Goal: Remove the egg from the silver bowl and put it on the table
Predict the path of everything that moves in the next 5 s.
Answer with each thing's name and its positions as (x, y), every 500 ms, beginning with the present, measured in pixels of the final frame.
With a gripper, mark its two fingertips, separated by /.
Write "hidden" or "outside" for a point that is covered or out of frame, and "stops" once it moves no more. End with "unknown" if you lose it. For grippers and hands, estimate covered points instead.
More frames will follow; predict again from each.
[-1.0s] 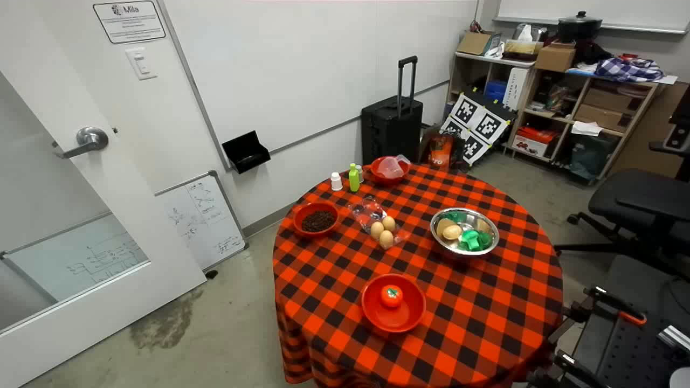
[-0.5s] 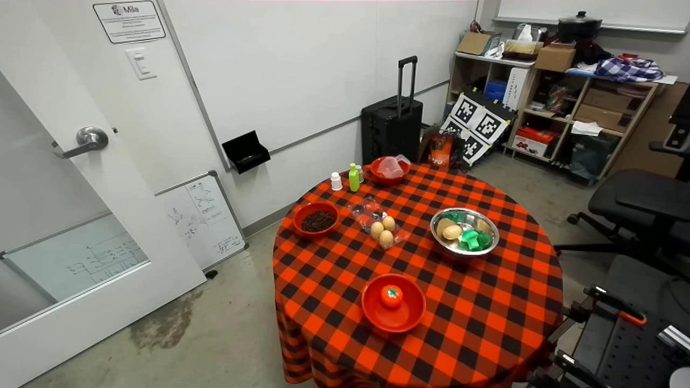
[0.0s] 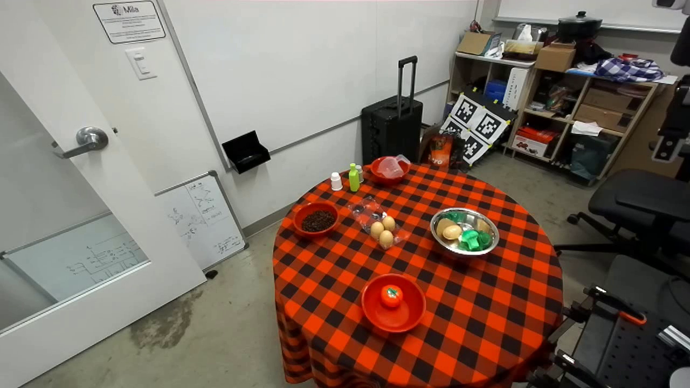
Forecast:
gripper: (679, 131)/(660, 156) (609, 145)/(612, 170) (556, 163)/(562, 188) (512, 176)/(517, 198) (489, 186)/(491, 205) (479, 195)/(478, 212) (475, 197)/(473, 214) (467, 194)/(468, 213) (461, 201)/(464, 220) (450, 210)/(460, 229) (452, 218)/(465, 236)

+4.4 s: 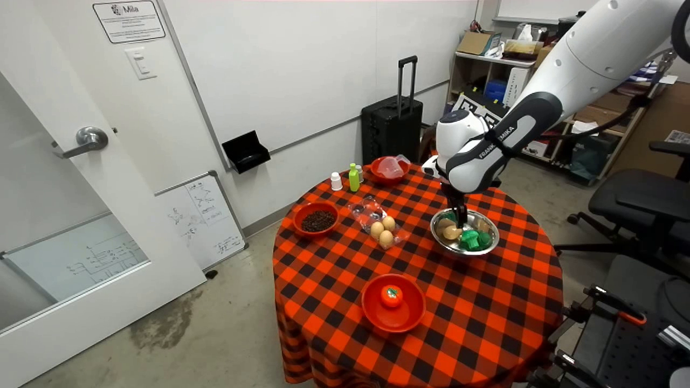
brown egg: (452, 232) (452, 232) (453, 233) (454, 234) (455, 237) (454, 234) (450, 219) (439, 223) (431, 240) (429, 256) (426, 267)
gripper: (451, 208)/(460, 227) (452, 216)/(464, 234) (449, 224)/(464, 241) (449, 228)/(464, 244) (452, 235)/(460, 243) (452, 232)/(459, 240) (447, 214)/(455, 223) (435, 219)/(444, 228) (426, 241)/(438, 249) (424, 254)/(435, 262) (421, 269)/(431, 276)

